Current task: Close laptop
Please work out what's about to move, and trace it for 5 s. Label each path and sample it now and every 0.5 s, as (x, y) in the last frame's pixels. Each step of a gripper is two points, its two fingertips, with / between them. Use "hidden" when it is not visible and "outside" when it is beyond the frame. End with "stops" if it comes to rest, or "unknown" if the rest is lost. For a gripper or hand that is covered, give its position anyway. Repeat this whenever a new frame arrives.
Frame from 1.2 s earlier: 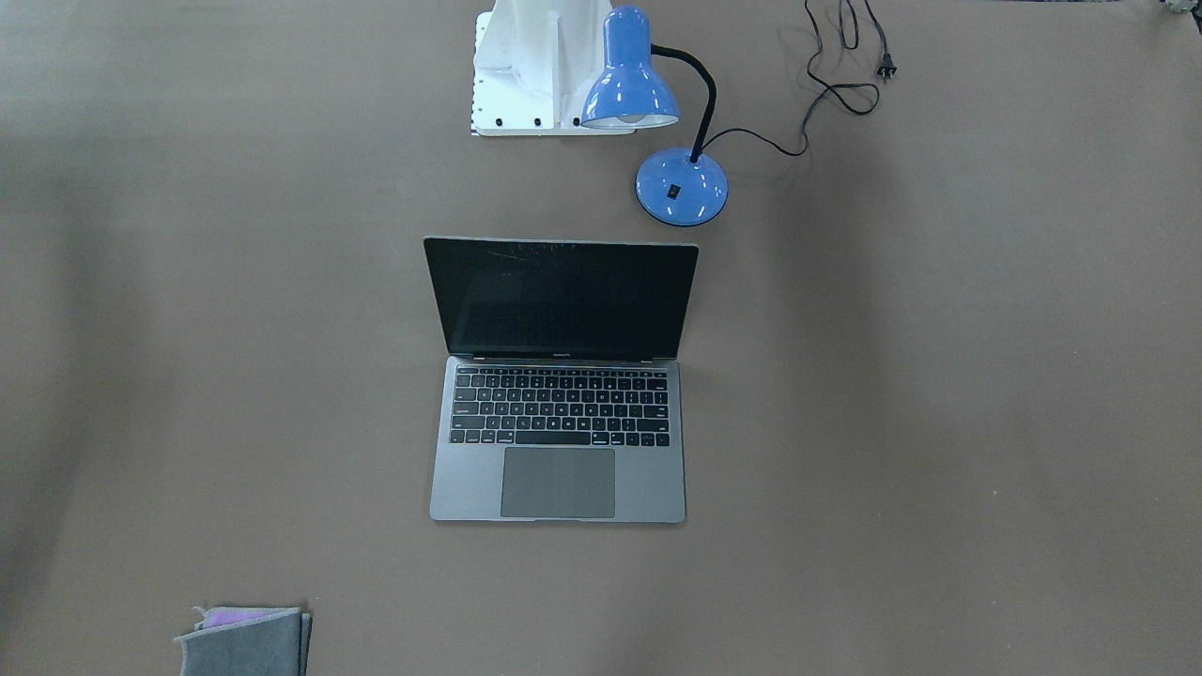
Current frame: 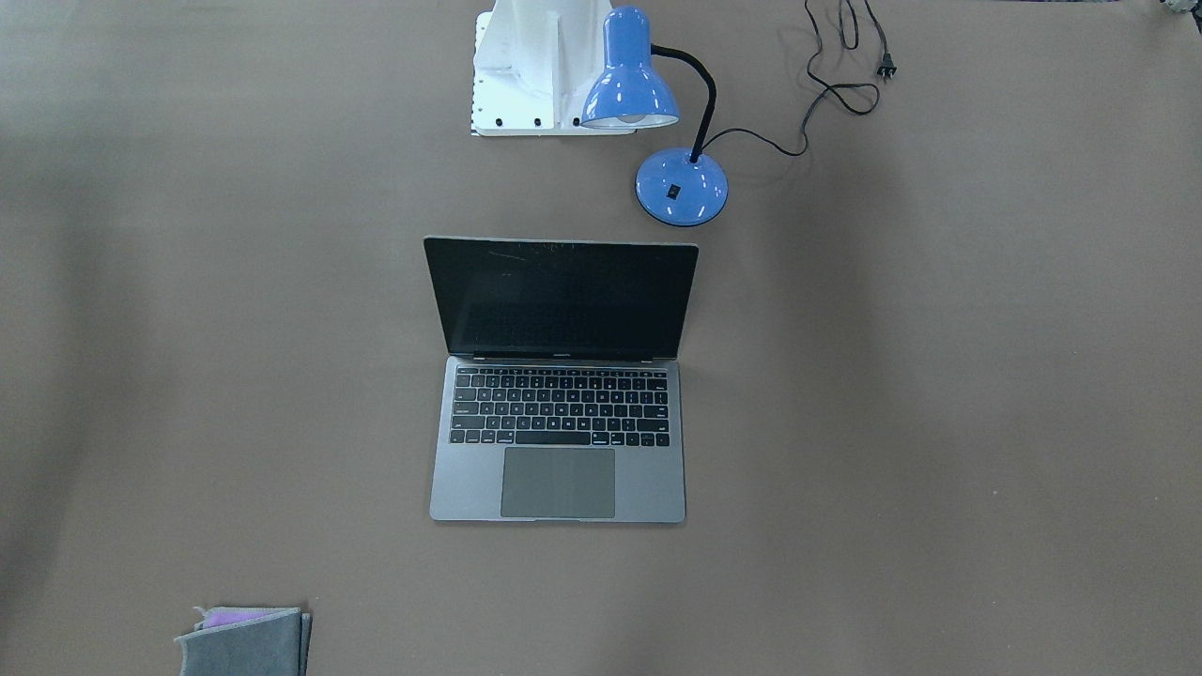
robot's left gripper: outside outside outside outside outside/(1180, 149) (939, 149)/(906, 149) (767, 191)/(767, 191) (728, 218)/(728, 218) (705, 234)/(705, 234) (695, 245)/(695, 245) (683, 263)/(683, 263)
robot's right gripper: outside outside outside outside outside (166, 130)/(140, 135) (325, 138)/(325, 138) (394, 168)/(394, 168) (419, 195)/(419, 195) (435, 214)/(435, 214) (445, 229)/(445, 229)

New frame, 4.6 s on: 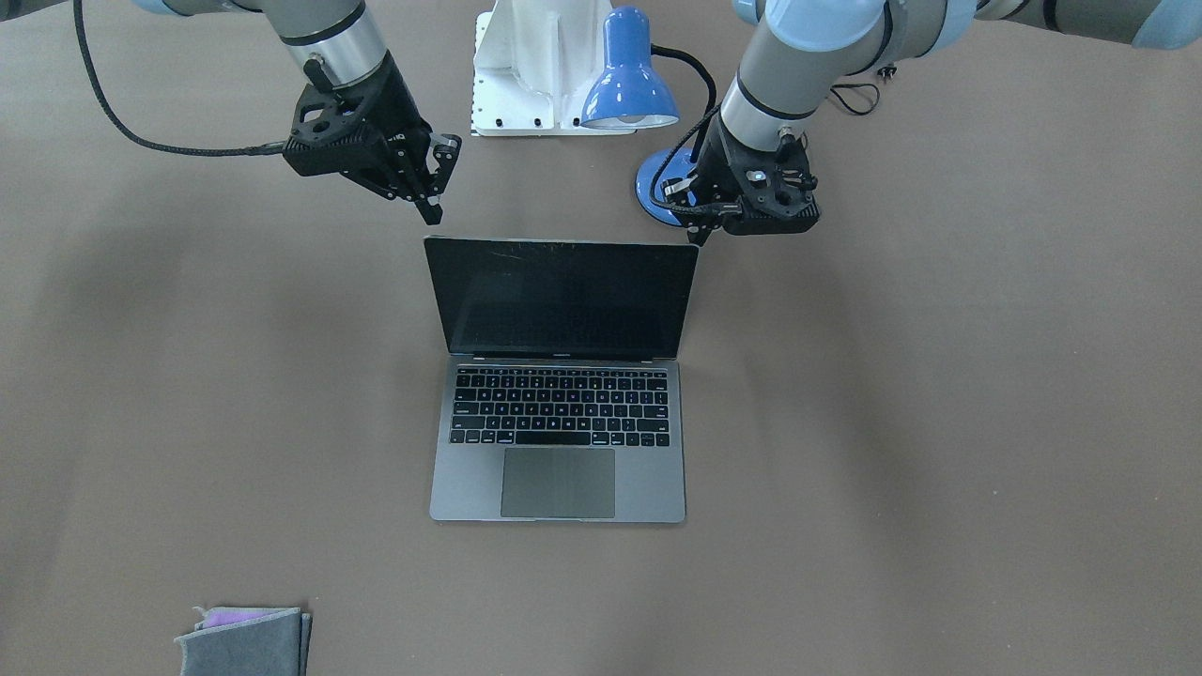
silver laptop: (560, 379) (560, 385) (559, 393) (559, 409) (558, 425) (558, 436) stops
robot's left gripper: (691, 248)/(691, 248) (680, 265)/(680, 265) (678, 294)/(678, 294) (682, 355)/(682, 355) (672, 401)/(672, 401) (670, 439)/(670, 439) (676, 476)/(676, 476) (674, 472)/(674, 472) (836, 359)/(821, 360) (1159, 229)/(1075, 226) outside
robot's right gripper: (438, 220)/(438, 220) (448, 231)/(448, 231) (449, 239)/(449, 239) (451, 303)/(451, 303) (455, 382)/(455, 382) (456, 428)/(456, 428) (470, 459)/(470, 459) (460, 470)/(460, 470) (324, 461)/(324, 461) (3, 364)/outside outside

